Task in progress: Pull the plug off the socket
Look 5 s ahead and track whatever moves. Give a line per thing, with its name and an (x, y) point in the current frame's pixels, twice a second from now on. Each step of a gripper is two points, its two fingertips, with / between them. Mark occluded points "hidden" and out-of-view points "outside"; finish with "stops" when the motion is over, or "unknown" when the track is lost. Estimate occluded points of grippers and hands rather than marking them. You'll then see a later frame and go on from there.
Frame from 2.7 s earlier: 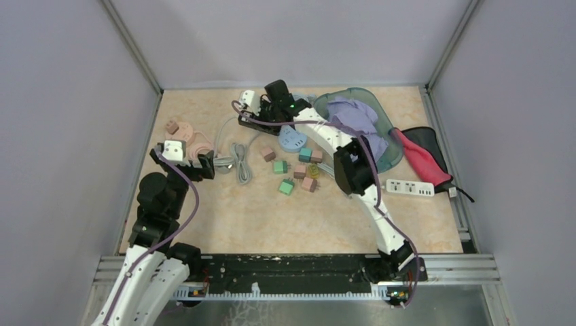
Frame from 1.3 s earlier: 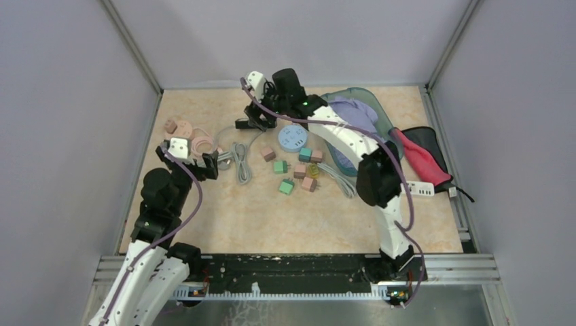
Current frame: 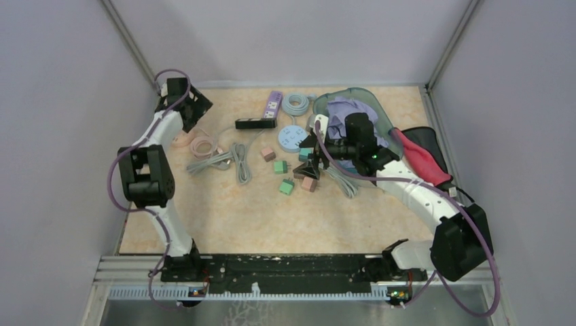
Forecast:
round pink socket: (181, 133) hidden (182, 134) (182, 134) (182, 134) (182, 134) (177, 131) hidden (185, 89) (221, 95) (267, 149)
pinkish-brown plug: hidden hidden hidden hidden hidden hidden hidden hidden hidden (216, 81) (273, 135)
robot's left gripper: (193, 124)/(207, 107) (182, 132)/(203, 121) (190, 122)/(201, 118) (196, 127)/(204, 117) (196, 132)/(202, 125) (196, 131)/(198, 129) (191, 124)/(191, 124) (180, 99)/(180, 99) (185, 85)/(185, 85) (211, 90)/(211, 90) (253, 144)/(253, 144)
robot's right gripper: (293, 169)/(299, 146) (293, 169)/(299, 146) (293, 169)/(299, 146) (293, 169)/(299, 146) (293, 169)/(299, 146) (295, 167)/(300, 143) (295, 168)/(301, 144) (296, 168)/(301, 144) (296, 168)/(301, 144) (301, 162)/(308, 139) (312, 151)/(322, 129)

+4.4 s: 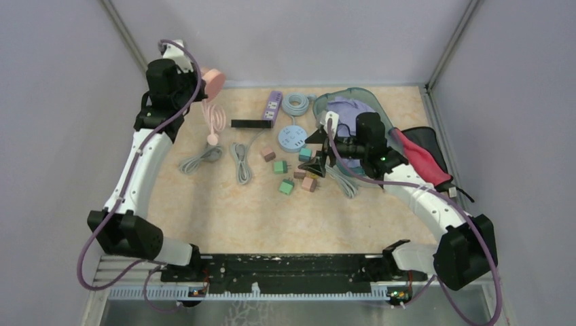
round pink socket: (212, 84) (259, 139) (295, 185) (315, 211) (313, 214) (311, 214) (309, 210) stops
pinkish-brown plug: (204, 71) (264, 124) (305, 175) (328, 204) (324, 207) (322, 207) (321, 205) stops
robot's left gripper: (203, 81)/(203, 81) (246, 134)/(246, 134) (285, 179)/(285, 179) (307, 205)/(307, 205) (304, 210)/(304, 210) (293, 223)/(293, 223) (293, 218)/(295, 232) (294, 203)/(300, 226) (284, 185)/(301, 197) (275, 189)/(290, 195) (282, 199)/(290, 204)
robot's right gripper: (299, 165)/(305, 141) (311, 151)/(320, 129) (315, 148)/(325, 127) (317, 147)/(327, 126) (316, 153)/(324, 133) (316, 155)/(324, 134) (318, 158)/(325, 137) (318, 162)/(324, 142) (315, 188)/(325, 174) (313, 201)/(327, 189) (318, 207)/(326, 199)

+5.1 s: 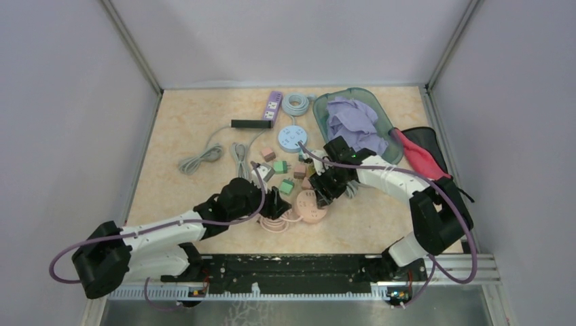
pinkish-brown plug: (322, 202) hidden hidden hidden hidden hidden hidden hidden (322, 192) (318, 189) (313, 188)
robot's left gripper: (281, 198)/(291, 205) (289, 201)/(296, 209) (295, 208)/(299, 225) (308, 203)/(314, 221) (313, 196)/(321, 211) (316, 198)/(323, 215) (319, 203)/(325, 215) (316, 199)/(323, 212) (298, 191)/(312, 210) (284, 193)/(295, 197) (292, 200)/(300, 201)
robot's right gripper: (319, 205)/(326, 199) (324, 202)/(328, 194) (327, 198)/(331, 190) (323, 201)/(327, 194) (324, 202)/(328, 195) (327, 198)/(332, 191) (326, 203)/(331, 195) (324, 197)/(326, 194) (327, 196)/(329, 191) (321, 190)/(323, 184) (317, 192)/(319, 187)

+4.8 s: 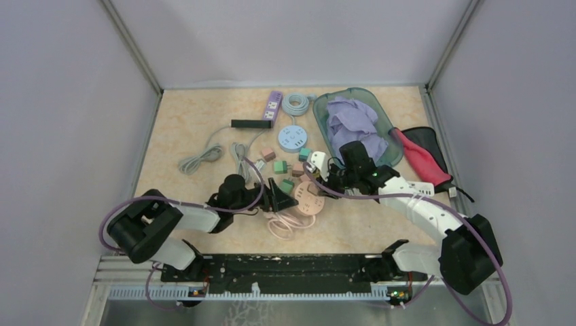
round pink socket: (308, 198) (307, 198) (307, 198) (308, 200) (304, 200) (301, 199) (294, 195) (287, 191) (271, 186) (238, 173) (221, 182)
pinkish-brown plug: (313, 188) (311, 188) (311, 188) (312, 190) (309, 190) (306, 188) (311, 187) (318, 187) (315, 190) (299, 198) (306, 202)
robot's left gripper: (289, 201)/(298, 202) (300, 201)/(304, 201) (301, 202)/(304, 201) (301, 203)/(304, 202) (296, 201)/(301, 200) (292, 198)/(296, 197) (292, 194)/(297, 191) (281, 190)/(287, 188) (266, 187)/(270, 186) (231, 175)/(235, 173) (215, 188)/(217, 183)
robot's right gripper: (318, 191)/(320, 186) (315, 191)/(317, 186) (315, 192)/(316, 186) (310, 192)/(311, 186) (307, 193)/(309, 187) (305, 190)/(307, 184) (307, 187)/(310, 182) (311, 190)/(314, 185) (317, 189)/(319, 184) (296, 199)/(299, 195) (295, 198)/(305, 187)

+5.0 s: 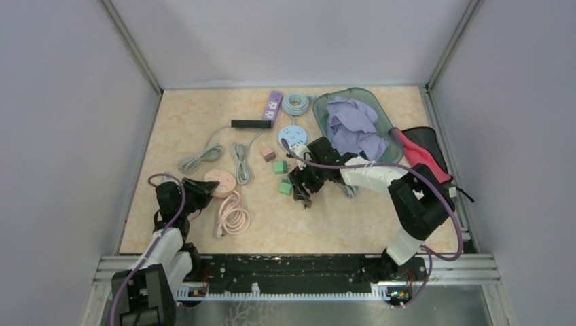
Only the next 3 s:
robot's left gripper: (215, 188)/(217, 182) (200, 195)/(207, 175) (187, 182)/(197, 161) (203, 144)/(217, 144) (192, 112)/(209, 123) (184, 103)/(204, 126) (181, 112)/(207, 135)
robot's right gripper: (295, 197)/(305, 186) (307, 186)/(313, 172) (330, 169)/(337, 154) (340, 159)/(351, 137) (352, 125)/(372, 95) (369, 108)/(397, 80) (379, 94)/(410, 73)

